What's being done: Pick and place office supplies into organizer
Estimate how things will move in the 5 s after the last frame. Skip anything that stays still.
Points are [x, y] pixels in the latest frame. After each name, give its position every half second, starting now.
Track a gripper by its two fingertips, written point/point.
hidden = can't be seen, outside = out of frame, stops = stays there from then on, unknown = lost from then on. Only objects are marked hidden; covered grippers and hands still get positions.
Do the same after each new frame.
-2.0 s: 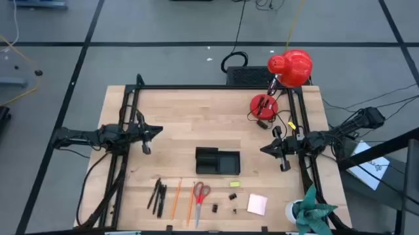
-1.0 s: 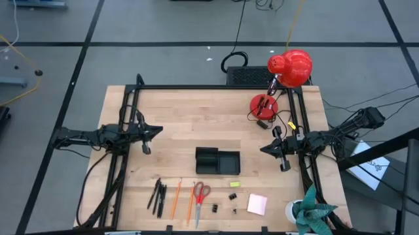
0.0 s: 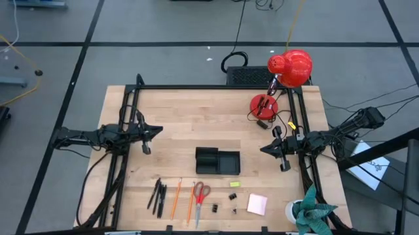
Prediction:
robot's right gripper: [260, 151]/[260, 151] [260, 151]/[260, 151] [260, 151]/[260, 151] [260, 151]/[260, 151] [260, 151]/[260, 151] [260, 151]/[260, 151] [251, 158]/[250, 154] [239, 178]/[237, 169] [238, 190]/[235, 182] [234, 197]/[231, 189] [233, 199]/[229, 191]

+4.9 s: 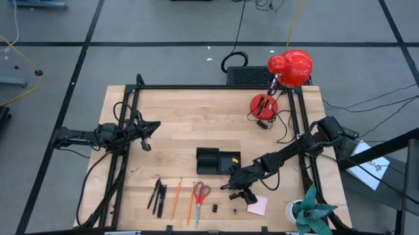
black binder clip: [232, 196] [232, 196] [229, 192] [218, 177] [212, 168] stops
robot's right gripper: [233, 199]/[230, 191] [232, 197]/[230, 193] [230, 196]/[230, 196] [220, 186]/[220, 186] [211, 171]/[211, 171] [210, 168]/[210, 168] [210, 170]/[210, 168] [211, 171]/[210, 169] [227, 192]/[226, 187] [233, 212]/[231, 205] [236, 216]/[235, 207]

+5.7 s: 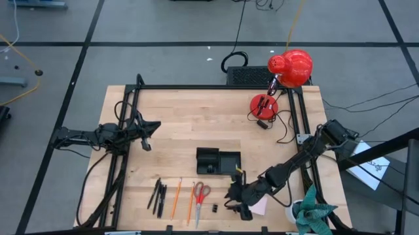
robot's left gripper: [161, 122]/[162, 124] [164, 136]/[164, 137] [171, 146]/[170, 147] [189, 174]/[188, 176] [205, 211]/[204, 212] [214, 213]/[212, 216] [215, 204]/[208, 210] stops
robot's right gripper: [227, 210]/[225, 199] [226, 194]/[225, 191] [243, 161]/[243, 161] [253, 152]/[253, 152] stops

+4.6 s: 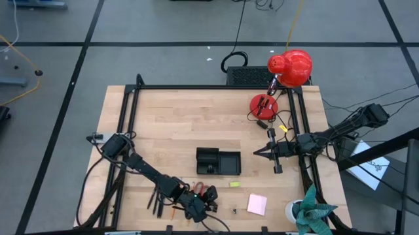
black binder clip: [215, 208] [215, 208] [215, 208] [218, 204] [217, 185] [210, 168] [210, 167] [209, 168] [207, 168] [204, 168] [203, 168]
robot's left gripper: [217, 206]/[212, 210] [217, 207]/[211, 211] [215, 208]/[213, 209] [216, 207]/[216, 207] [218, 183]/[218, 183] [214, 168]/[214, 169] [205, 168]/[205, 168] [201, 166]/[201, 166] [202, 169]/[202, 169] stops

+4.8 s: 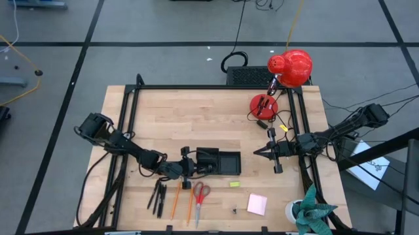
robot's left gripper: [203, 167]/[203, 169] [203, 165]/[203, 169] [206, 182]/[205, 188] [196, 181]/[196, 182] [182, 164]/[182, 164] [173, 148]/[173, 148] [175, 148]/[175, 149] stops
robot's right gripper: [254, 153]/[254, 152] [254, 153]/[254, 152] [254, 153]/[254, 153] [254, 153]/[254, 153] [254, 152]/[254, 152] [254, 152]/[254, 152] [254, 153]/[254, 153] [246, 166]/[245, 164] [237, 198]/[235, 193] [237, 213]/[233, 201] [238, 215]/[233, 204]

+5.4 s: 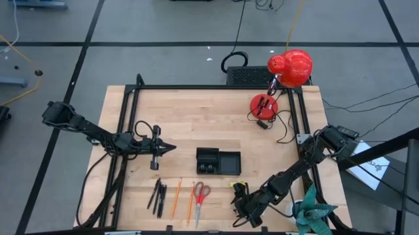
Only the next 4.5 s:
black binder clip: [234, 211] [234, 211] [235, 211] [233, 206] [235, 191] [245, 167] [248, 162] [231, 168] [213, 169] [209, 168]
robot's right gripper: [237, 217]/[231, 205] [236, 220]/[231, 208] [234, 217]/[231, 210] [233, 214]/[231, 210] [233, 193]/[231, 189] [245, 170]/[244, 166] [249, 163]/[248, 159] [228, 175]/[227, 171] [209, 174]/[209, 170] [208, 170]/[208, 166]

